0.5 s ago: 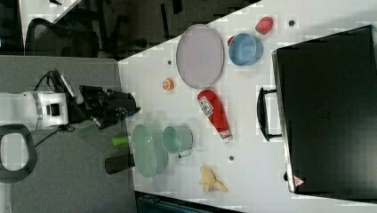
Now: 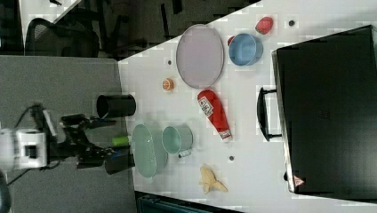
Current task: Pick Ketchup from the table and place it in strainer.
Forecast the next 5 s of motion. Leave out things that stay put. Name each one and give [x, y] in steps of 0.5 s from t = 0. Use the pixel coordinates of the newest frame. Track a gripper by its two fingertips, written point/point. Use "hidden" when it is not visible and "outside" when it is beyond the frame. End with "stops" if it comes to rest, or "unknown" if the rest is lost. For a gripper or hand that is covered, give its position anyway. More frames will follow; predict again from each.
red ketchup bottle: [214, 114] [214, 114] [214, 114] [214, 113] [214, 113] [214, 113] [213, 113] [213, 112] [176, 111] [145, 116] [128, 133]
black robot gripper: [120, 153]/[115, 122] [151, 139]/[145, 119] [182, 124]/[175, 116] [204, 117]/[196, 115] [214, 117]/[205, 116] [224, 118]/[214, 116] [226, 117]/[217, 116] [223, 116]/[216, 115] [187, 114]/[180, 114] [157, 120]/[151, 119] [139, 138]/[133, 137]

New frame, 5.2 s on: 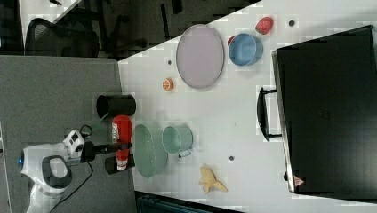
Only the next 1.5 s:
red ketchup bottle: [122, 140] [131, 143] [139, 145] [148, 148]
black robot gripper: [131, 145]/[127, 144] [134, 145]/[129, 143] [138, 144]/[131, 142] [141, 143]/[133, 141]

